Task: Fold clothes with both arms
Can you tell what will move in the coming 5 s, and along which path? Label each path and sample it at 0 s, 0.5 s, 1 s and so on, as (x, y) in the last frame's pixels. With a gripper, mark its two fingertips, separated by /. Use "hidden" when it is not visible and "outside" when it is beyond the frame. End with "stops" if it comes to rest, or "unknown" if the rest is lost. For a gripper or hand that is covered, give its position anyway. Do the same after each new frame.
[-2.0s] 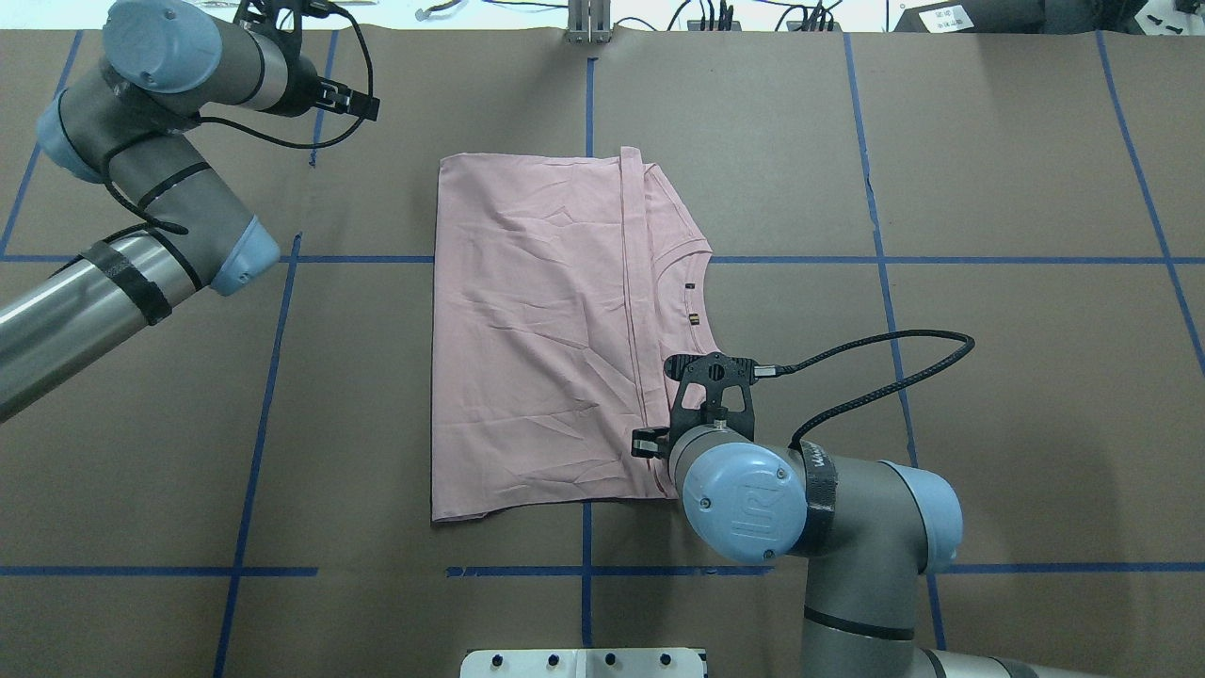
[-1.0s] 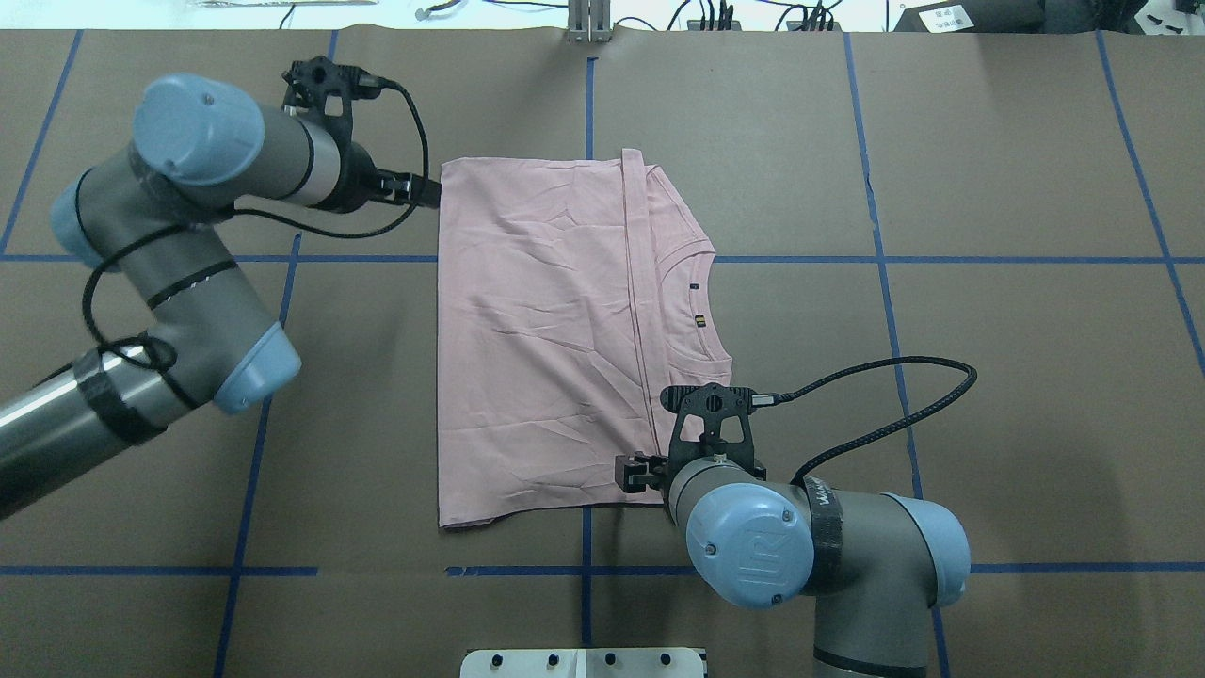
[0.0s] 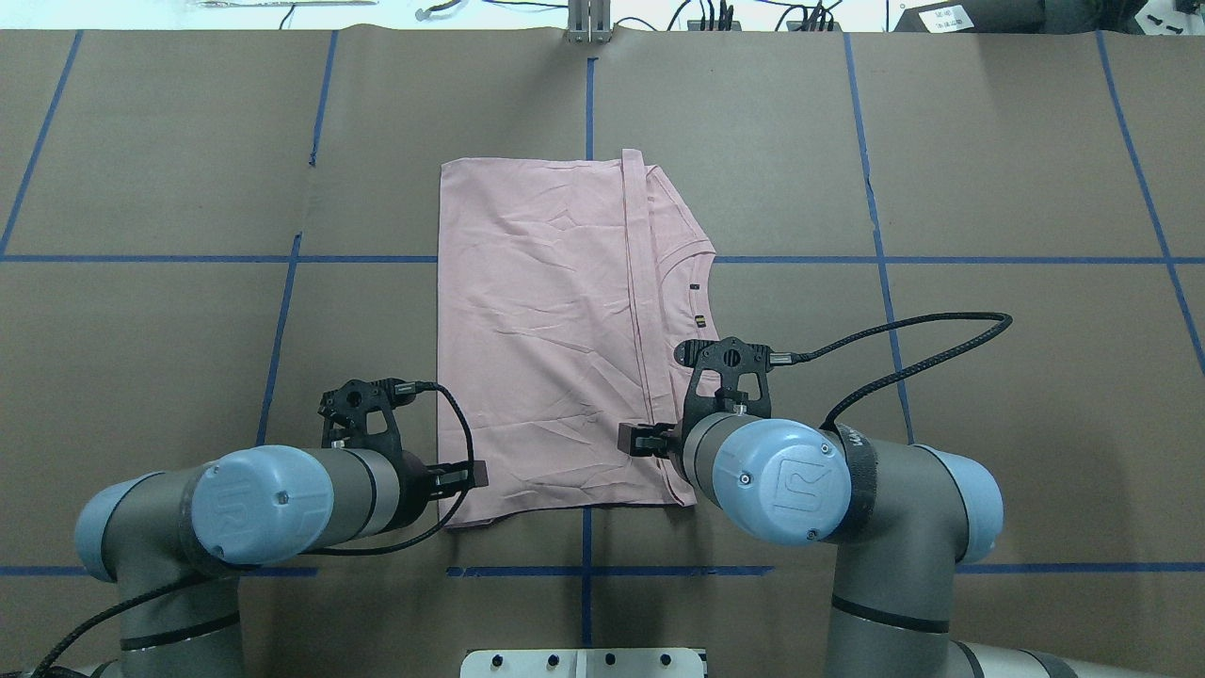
robot's left gripper: (422, 483)/(479, 473) (430, 514)/(478, 505) (433, 516)/(475, 509) (435, 518)/(473, 512) (437, 519)/(473, 513) (439, 519)/(473, 513) (441, 518)/(470, 513) (455, 516)/(455, 516) stops
robot's right gripper: (641, 434)/(716, 439) (642, 432)/(717, 437) (641, 430)/(717, 436) (642, 430)/(717, 436) (642, 430)/(717, 435) (642, 430)/(717, 436) (643, 430)/(718, 436) (643, 431)/(719, 436) (649, 439)/(717, 449) (660, 461)/(705, 470) (658, 472)/(702, 481)

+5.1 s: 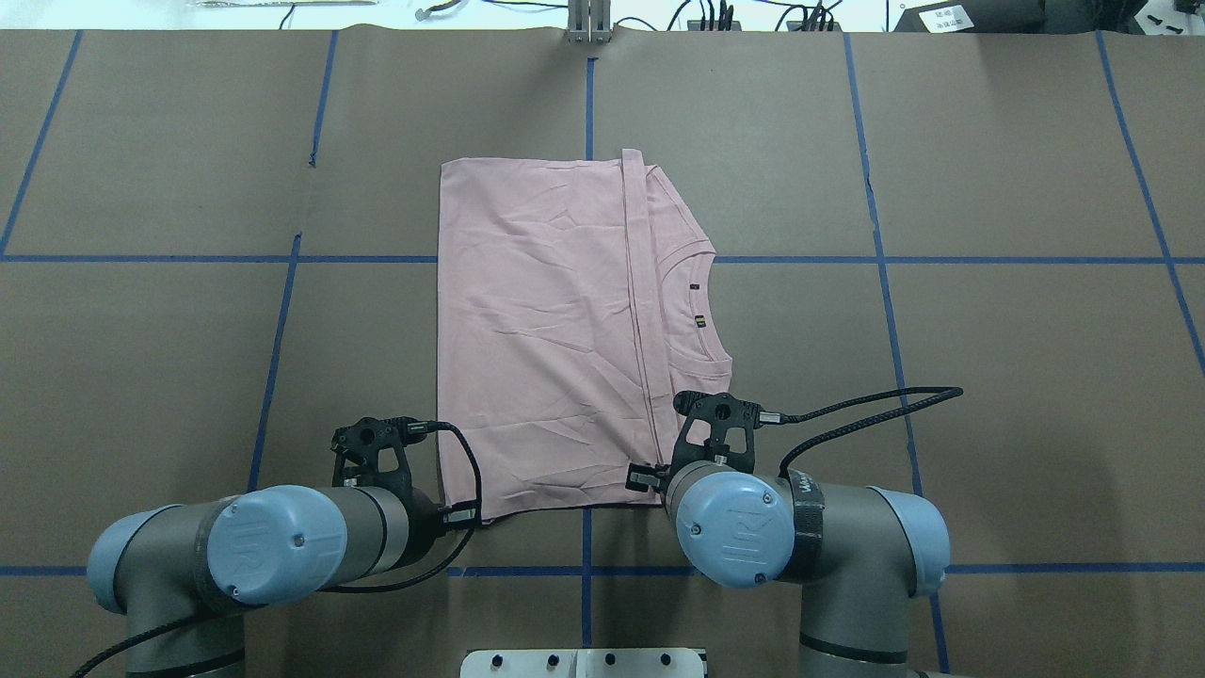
pink shirt: (565, 333) (565, 333) (565, 333) (565, 335) (562, 378) (561, 397) (569, 387) (571, 367) (567, 356) stops
robot's left gripper: (458, 516)/(459, 515) (458, 516)/(459, 516) (459, 516)/(459, 516) (464, 517)/(465, 517) (453, 540)/(453, 540) (440, 548)/(441, 548) (436, 424)/(437, 424) (415, 305)/(416, 305) (382, 225)/(419, 230) (323, 192)/(391, 211) (91, 120)/(167, 164)
robot's right gripper: (658, 473)/(702, 482) (664, 476)/(696, 483) (673, 477)/(675, 478) (667, 469)/(668, 469) (682, 472)/(684, 472) (698, 482)/(700, 483) (670, 383)/(672, 384) (654, 281)/(657, 282) (623, 205)/(659, 213) (668, 150)/(737, 159) (926, 123)/(1006, 110)

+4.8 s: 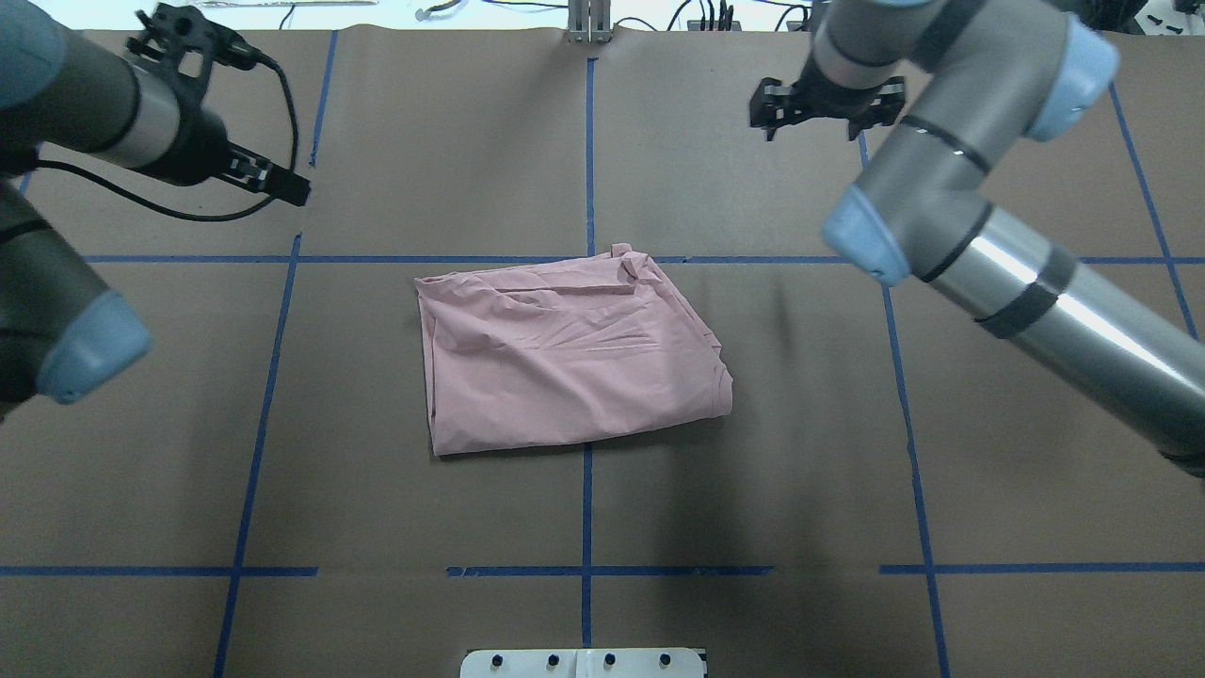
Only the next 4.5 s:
robot's left gripper: (229, 164)/(299, 194) outside outside outside outside outside stops
robot's right gripper: (780, 134)/(855, 133) (1134, 126)/outside outside outside stops

